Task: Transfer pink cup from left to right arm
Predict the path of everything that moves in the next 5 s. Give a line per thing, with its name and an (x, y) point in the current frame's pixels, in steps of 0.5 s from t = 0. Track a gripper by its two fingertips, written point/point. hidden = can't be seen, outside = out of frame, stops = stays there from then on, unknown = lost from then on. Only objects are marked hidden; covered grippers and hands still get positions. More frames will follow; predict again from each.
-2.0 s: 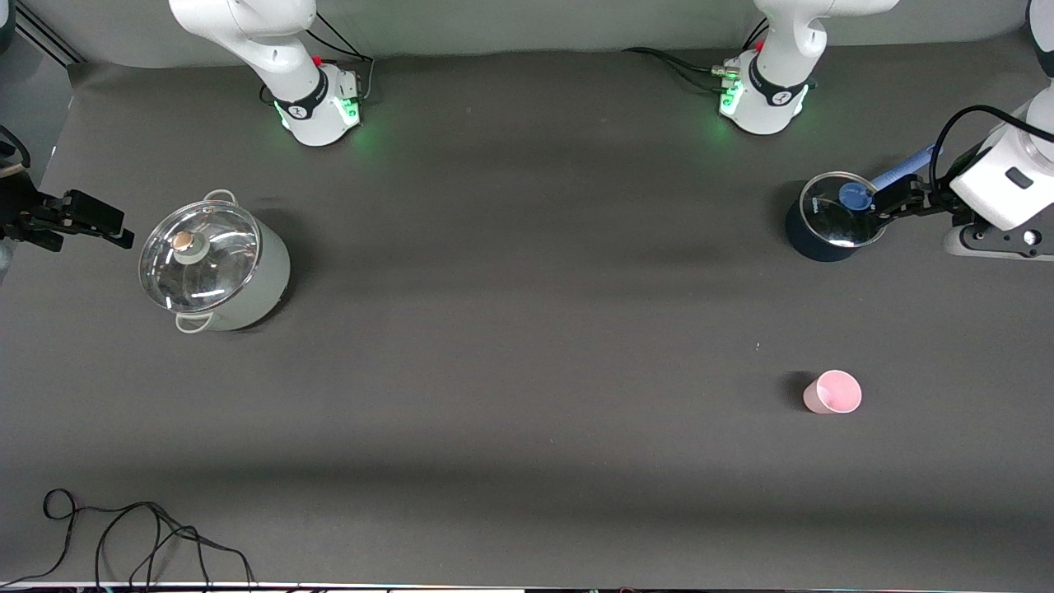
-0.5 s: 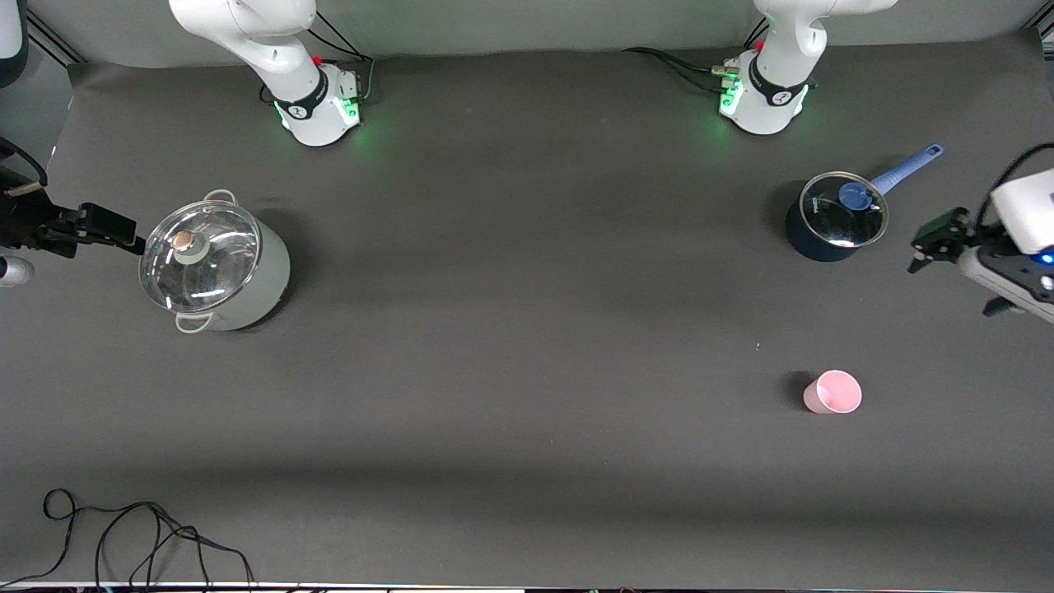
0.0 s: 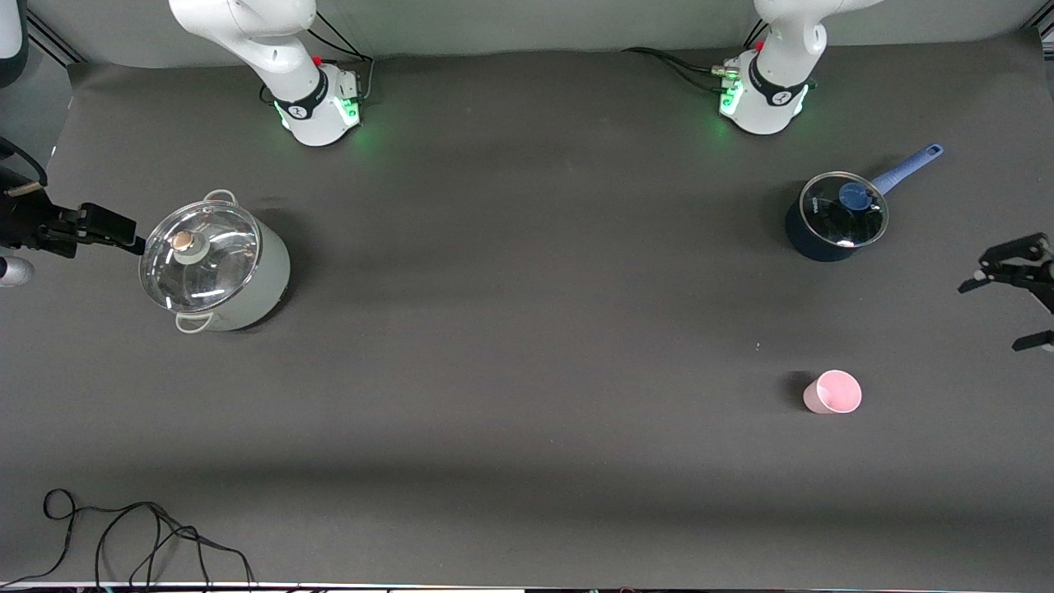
pink cup: (832, 392) (832, 392) (832, 392) (832, 392) (831, 394) (829, 398) (828, 401) (828, 405) (734, 360) (622, 306) (517, 231)
robot's left gripper: (963, 292)/(1012, 345) (974, 315)/(1003, 366) (916, 340)/(939, 387) (870, 367)/(897, 409) (831, 378)/(859, 419) (812, 388)/(840, 427) (801, 394)/(824, 428) (802, 401)/(822, 429) (730, 394)/(755, 423) (601, 314)/(625, 345) (500, 234)/(522, 268)
robot's right gripper: (77, 251)/(140, 248) (77, 251)/(140, 248) (77, 251)/(140, 248) (77, 251)/(140, 248) (75, 251)/(139, 248) (56, 249)/(122, 247) (67, 256)/(132, 253) (68, 256)/(133, 253) (70, 253)/(134, 250) (79, 252)/(140, 253) (184, 221)/(224, 251)

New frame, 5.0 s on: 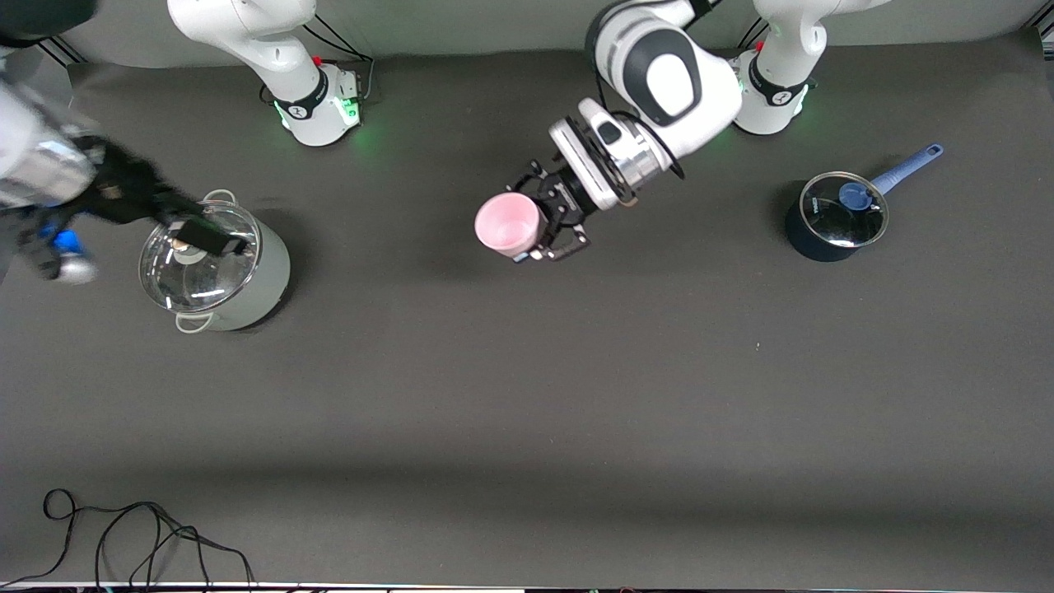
pink cup: (507, 224) (501, 221) (502, 222) (506, 221) (508, 221) (509, 222) (509, 225) (509, 227) (502, 222) (482, 224) (397, 254)
robot's left gripper: (494, 228)/(515, 263) (484, 222)/(506, 257) (485, 223)/(507, 258) (487, 224)/(509, 259) (487, 225)/(509, 259) (489, 228)/(511, 262) (490, 229)/(511, 263) (489, 229)/(512, 263) (483, 221)/(505, 255) (488, 218)/(519, 266) (505, 239)/(540, 287)
robot's right gripper: (201, 215)/(240, 248) (351, 195)/(372, 249) (446, 193)/(466, 246) (483, 198)/(507, 248) (492, 207)/(512, 245) (481, 194)/(513, 244) (467, 171)/(502, 219) (470, 159)/(507, 205) (486, 187)/(498, 202) (470, 205)/(472, 207) (345, 211)/(347, 212)

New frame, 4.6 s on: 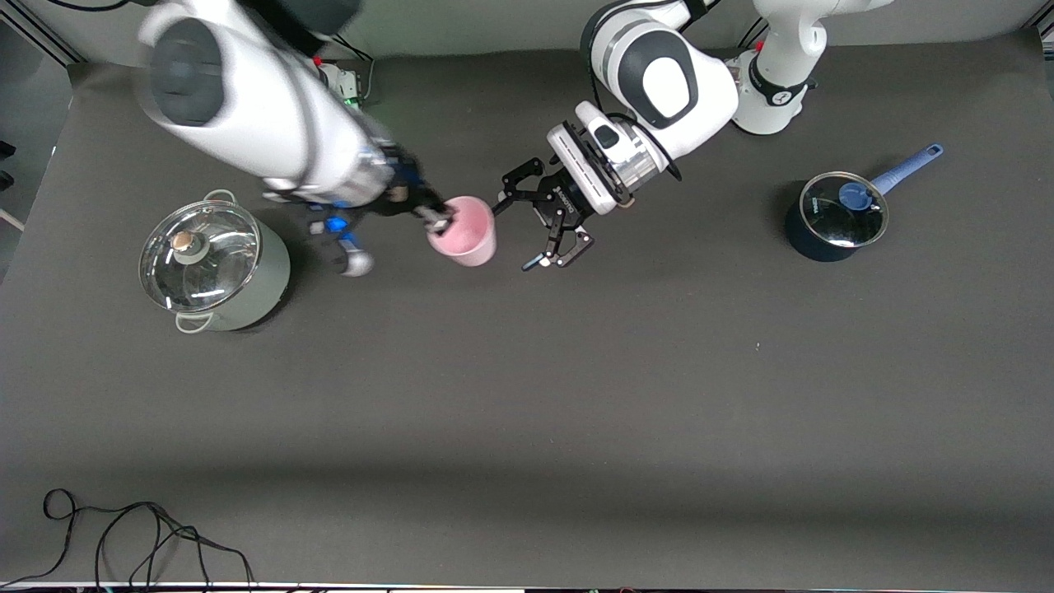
pink cup: (463, 231) (374, 263) (285, 295) (253, 319) (282, 336) (304, 349) stops
robot's left gripper: (489, 219)/(522, 268) (520, 257)/(557, 304) (589, 329)/(633, 373) (623, 361)/(664, 408) (661, 379)/(689, 426) (687, 358)/(708, 414) (713, 306)/(748, 356) (781, 282)/(829, 321) (805, 257)/(865, 269) (861, 257)/(922, 262) (876, 248)/(940, 248)
robot's right gripper: (446, 212)/(448, 214) (303, 212)/(305, 213) (210, 267)/(212, 267) (245, 324)/(247, 325) (272, 337)/(274, 337) (287, 345)/(288, 345) (277, 346)/(294, 350) (233, 339)/(276, 348) (142, 275)/(196, 280) (99, 250)/(159, 255) (101, 249)/(161, 255)

